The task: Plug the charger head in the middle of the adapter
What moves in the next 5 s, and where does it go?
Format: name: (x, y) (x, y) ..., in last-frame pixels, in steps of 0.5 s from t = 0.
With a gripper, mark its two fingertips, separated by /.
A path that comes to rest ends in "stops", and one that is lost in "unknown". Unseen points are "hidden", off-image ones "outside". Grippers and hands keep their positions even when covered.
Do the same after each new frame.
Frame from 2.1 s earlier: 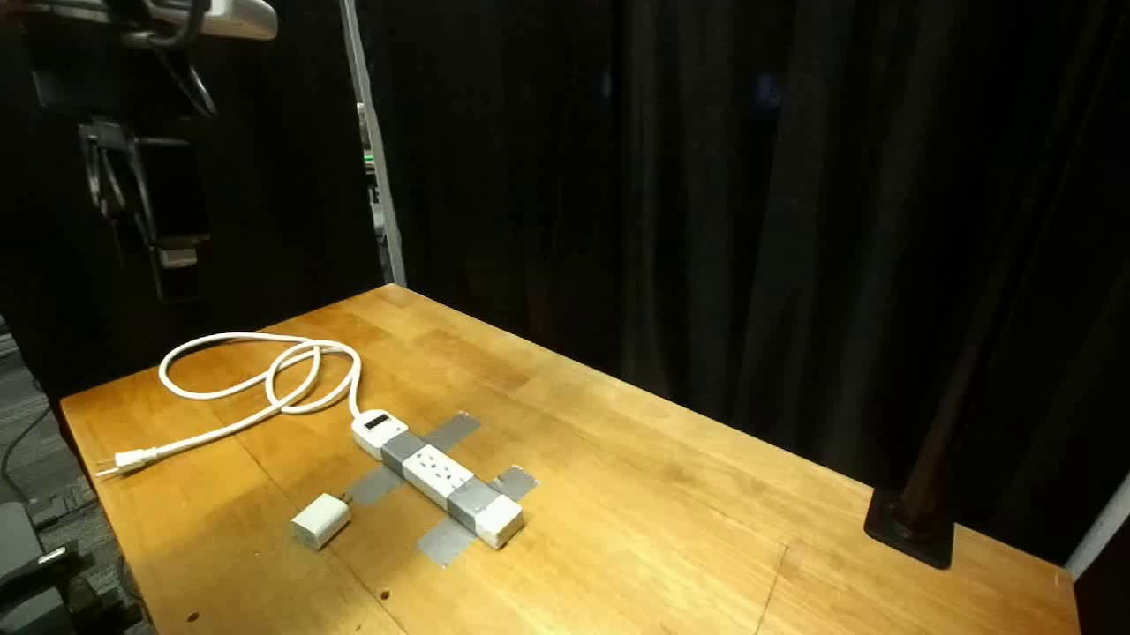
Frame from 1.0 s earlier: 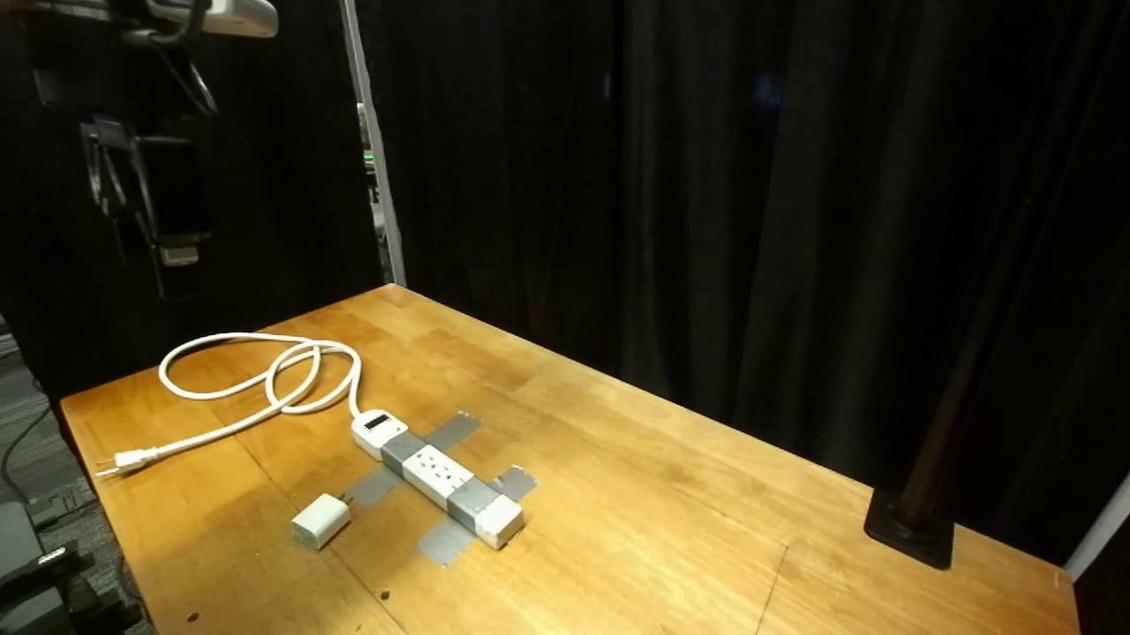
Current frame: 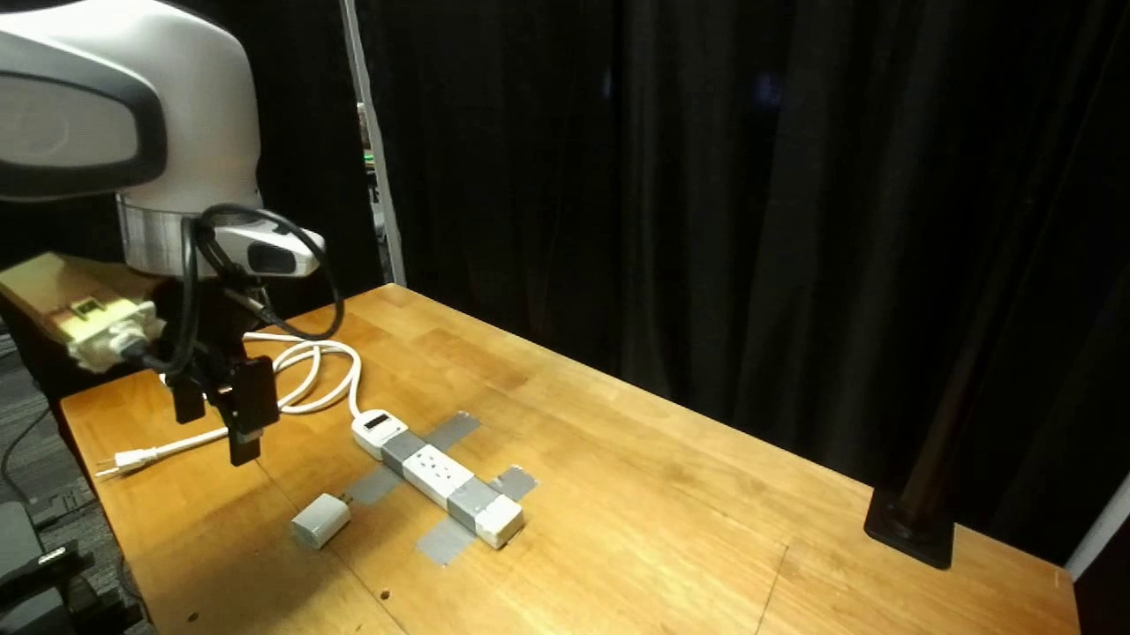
white charger head: (321, 520) (321, 520) (321, 520) (321, 520) (321, 520) (321, 520) (326, 512) (337, 491) (344, 431) (364, 402) (395, 402)
gripper: (246, 459)/(193, 422) (314, 469)/(264, 435) (332, 501)/(284, 462) (319, 543)/(271, 499) (320, 567)/(287, 541) (351, 558)/(296, 530) (349, 545)/(312, 532) (352, 526)/(320, 513) (364, 450)/(330, 440) (381, 419)/(351, 412) (409, 419)/(384, 411)

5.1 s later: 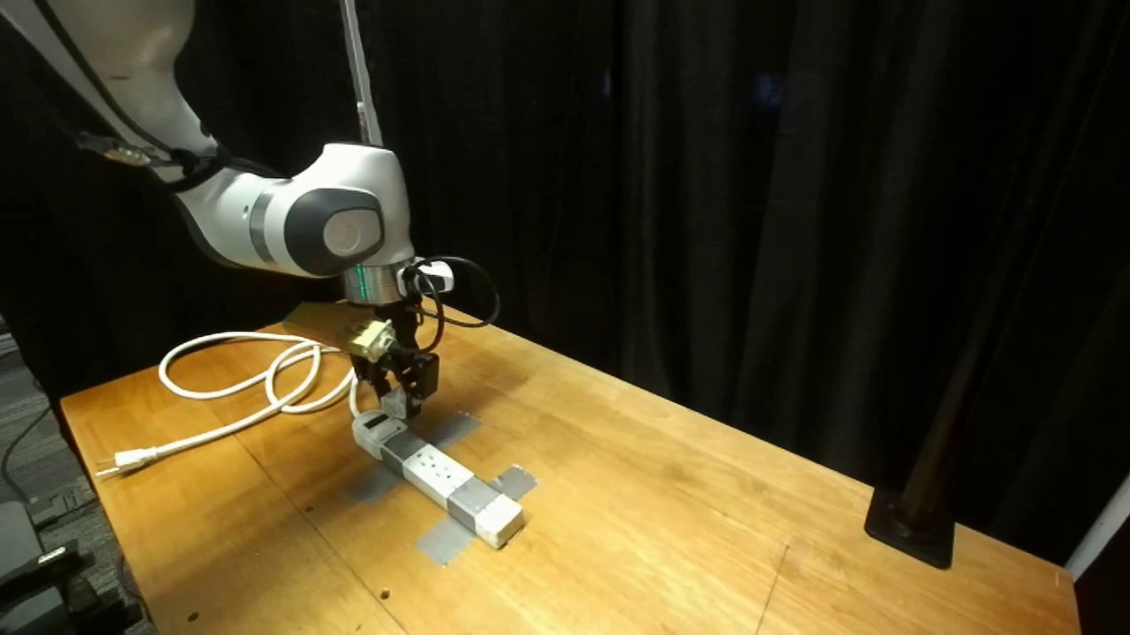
white charger head: (399, 402) (393, 394) (357, 391) (361, 378) (383, 374) stops
gripper: (414, 418)/(389, 410) (414, 412)/(389, 405) (363, 411)/(334, 404) (377, 385)/(350, 380) (420, 367)/(375, 362) (380, 378)/(324, 368) (345, 367)/(284, 352) (354, 365)/(293, 353) (368, 369)/(308, 369) (395, 350)/(338, 359) (420, 346)/(367, 360)

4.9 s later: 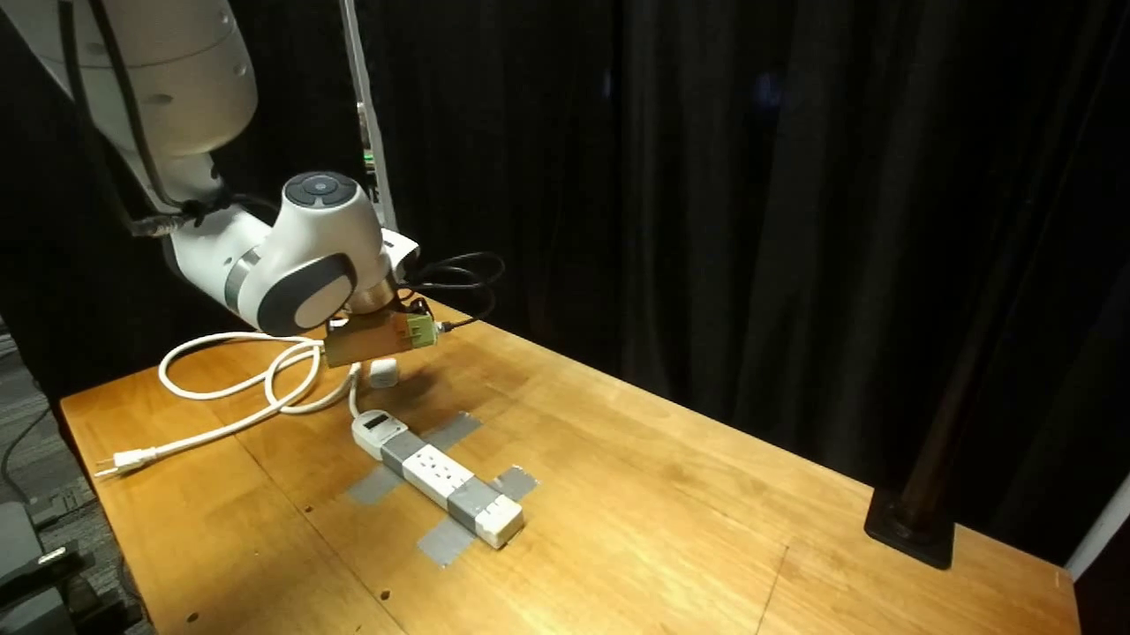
white charger head: (383, 374) (383, 374) (383, 374) (384, 373) (386, 373) (388, 372) (396, 371) (408, 369) (413, 366) (421, 356) (398, 376)
gripper: (416, 342)/(362, 355) (424, 357)/(372, 370) (419, 361)/(368, 373) (423, 355)/(373, 368) (415, 364)/(363, 372) (425, 369)/(372, 376) (432, 373)/(383, 380) (423, 373)/(395, 378) (434, 371)/(408, 377) (451, 349)/(424, 355) (432, 380)/(405, 387)

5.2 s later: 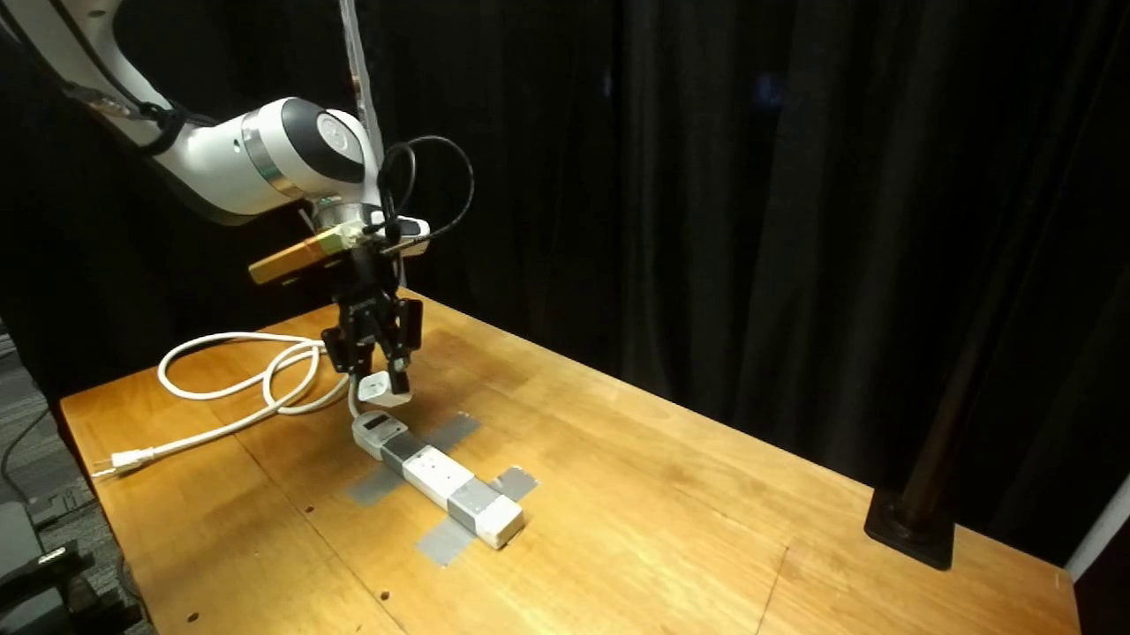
white charger head: (383, 390) (325, 402) (339, 411) (368, 394) (385, 393) (426, 392) (437, 411) (433, 424) (429, 436) stops
gripper: (403, 393)/(374, 402) (345, 408)/(306, 416) (366, 417)/(322, 421) (390, 399)/(351, 398) (409, 397)/(370, 398) (453, 387)/(419, 393) (461, 413)/(429, 421) (453, 430)/(420, 441) (453, 431)/(420, 445) stops

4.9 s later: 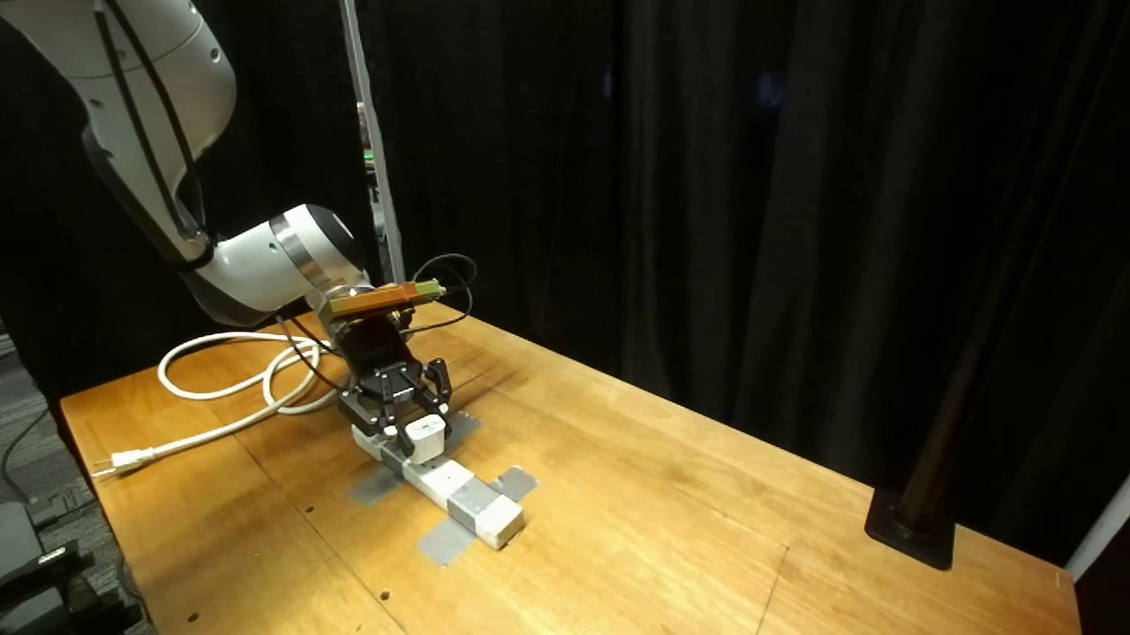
gripper: (448, 435)/(415, 450) (450, 436)/(417, 453) (449, 437)/(417, 453) (452, 439)/(419, 456) (458, 451)/(425, 468) (457, 449)/(426, 467) (454, 443)/(424, 461) (440, 437)/(412, 457) (441, 438)/(412, 458) (433, 447)/(374, 482) (429, 402)/(369, 438)

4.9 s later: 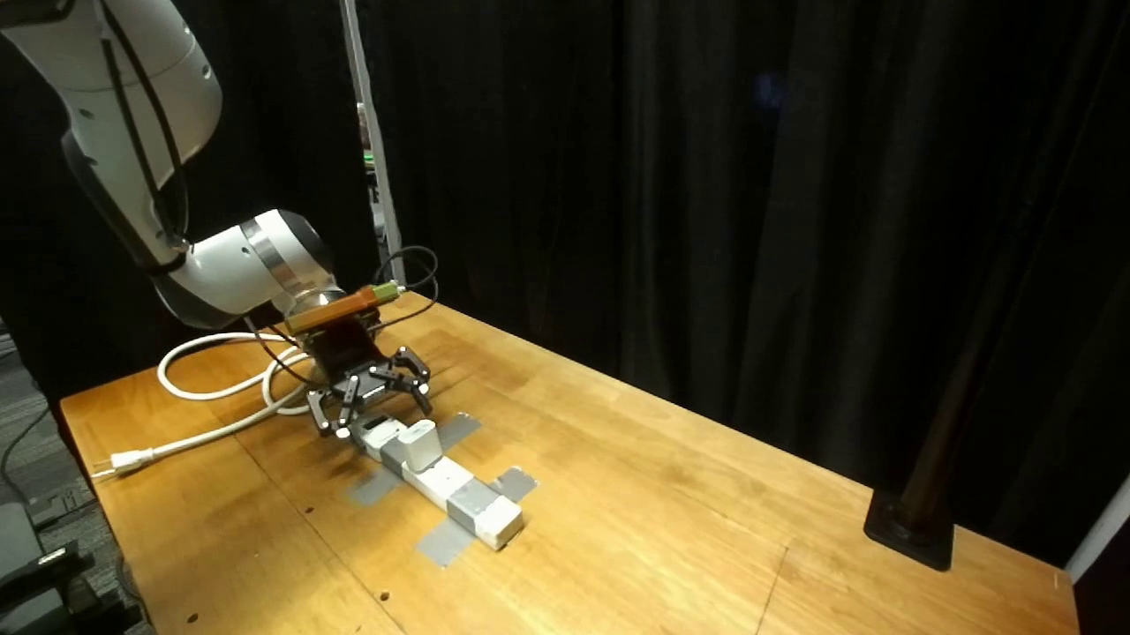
gripper: (429, 415)/(369, 451) (428, 338)/(378, 368) (441, 344)/(427, 351) (419, 386)/(412, 389) (408, 403)/(400, 407) (405, 391)/(399, 395) (426, 398)/(419, 403) (428, 420)/(421, 424) (428, 428)/(421, 431) stops

